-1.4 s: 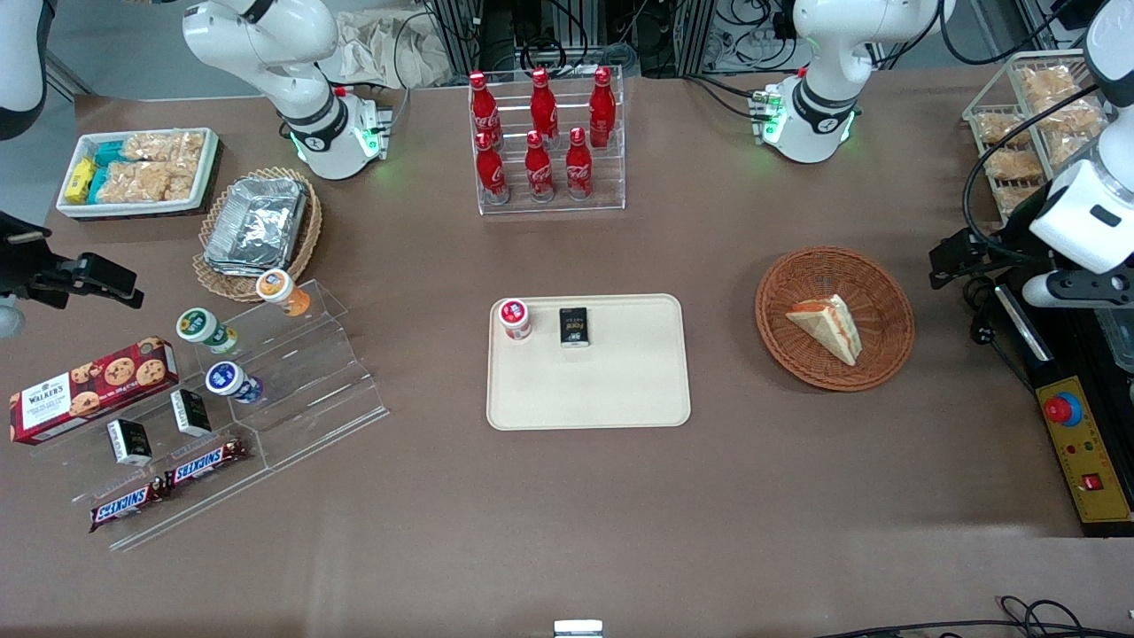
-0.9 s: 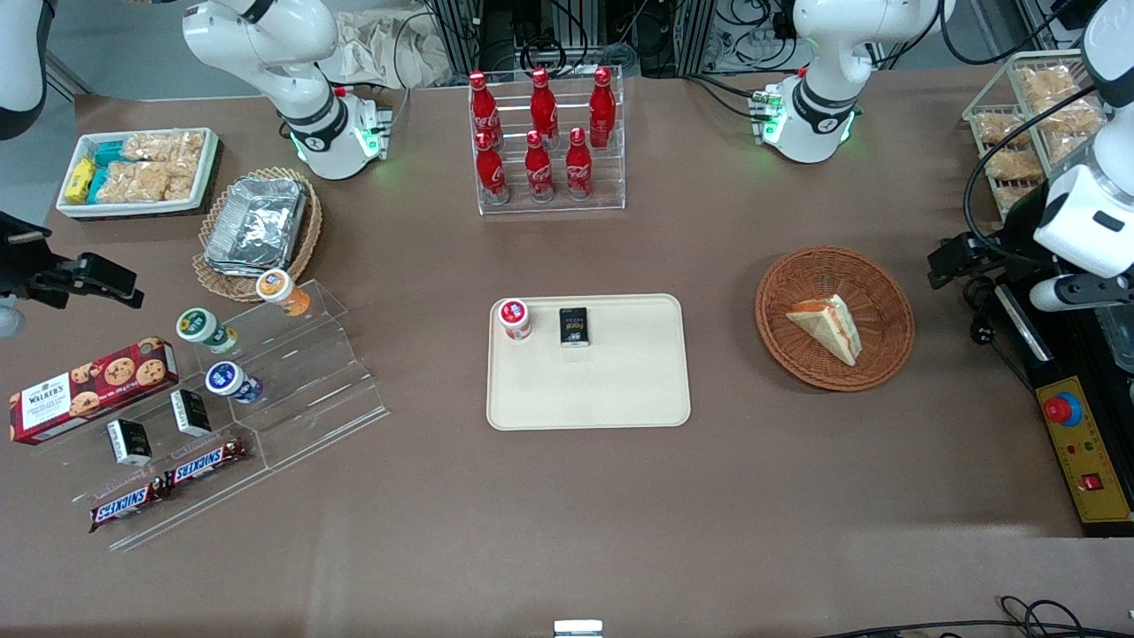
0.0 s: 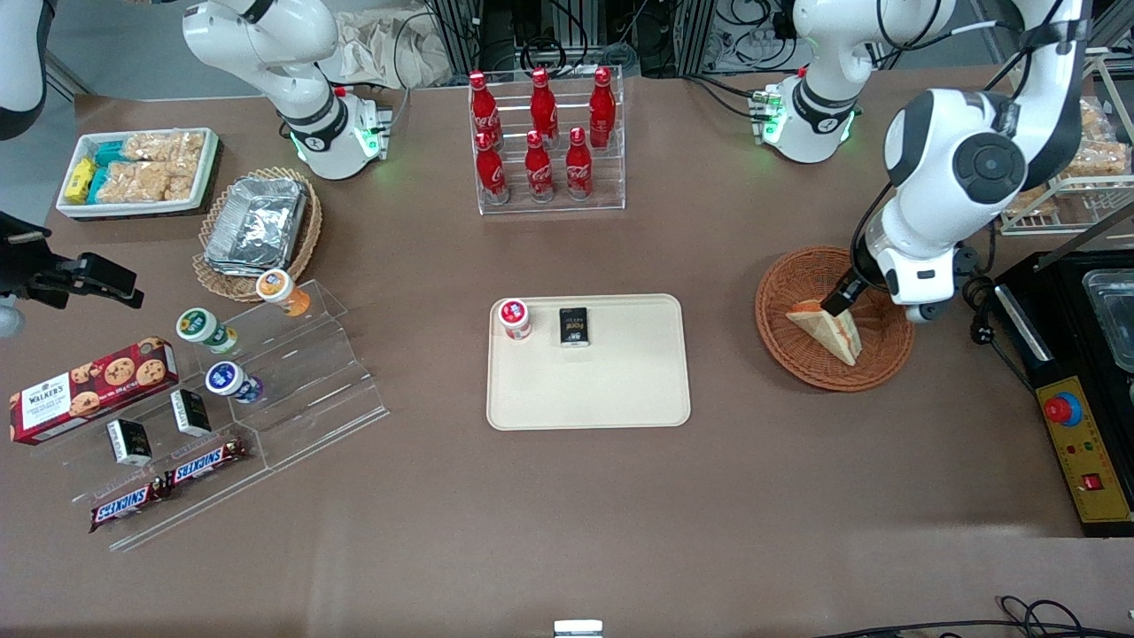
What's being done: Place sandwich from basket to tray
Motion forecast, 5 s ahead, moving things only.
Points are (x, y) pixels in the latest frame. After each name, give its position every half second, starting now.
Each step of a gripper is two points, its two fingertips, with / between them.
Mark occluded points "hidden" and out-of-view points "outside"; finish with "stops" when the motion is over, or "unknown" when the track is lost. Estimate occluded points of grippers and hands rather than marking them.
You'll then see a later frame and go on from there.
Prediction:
wrapped triangular sandwich: (827, 328) (827, 328) (827, 328) (827, 328) (834, 334) (881, 319) (872, 294) (770, 295) (710, 323) (681, 361) (670, 371)
gripper: (830, 309)/(860, 269) (824, 321)/(853, 283) (815, 324)/(843, 289) (813, 323)/(833, 297) (823, 324)/(832, 312) (870, 306)/(879, 299) (875, 263)/(888, 259) (754, 245)/(767, 244) (678, 300)/(689, 298) (667, 337)/(677, 334) (661, 347)/(671, 345)

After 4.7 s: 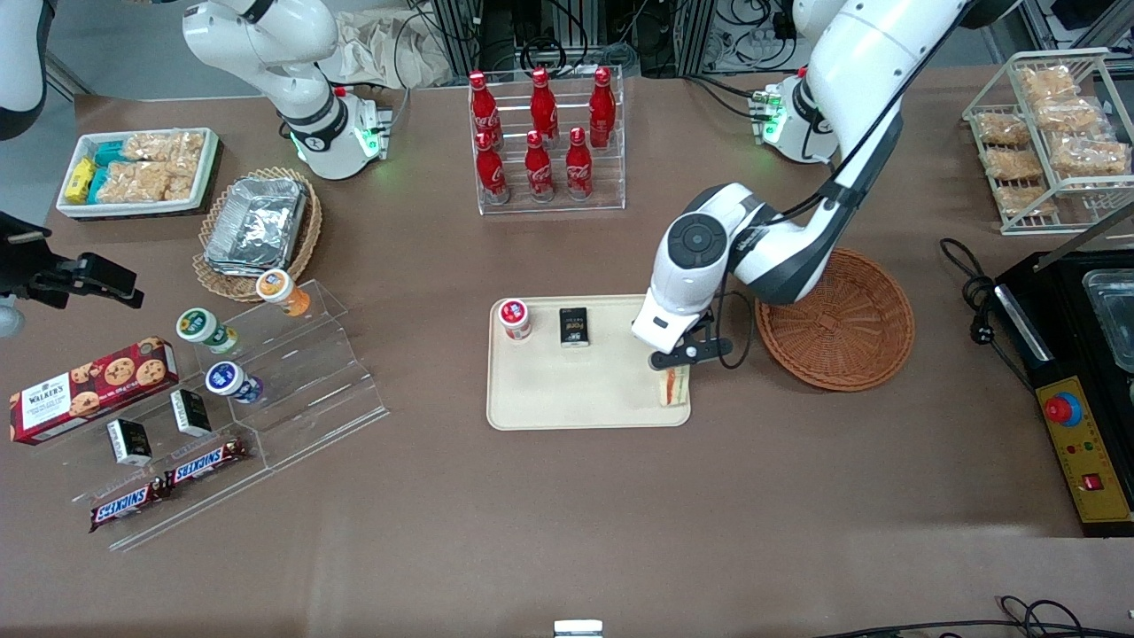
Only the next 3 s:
gripper: (661, 343)/(671, 340) (662, 348)/(671, 346) (648, 346)/(676, 342) (641, 353)/(688, 345) (688, 364)/(739, 343) (780, 324)/(841, 306) (902, 262)/(973, 257)

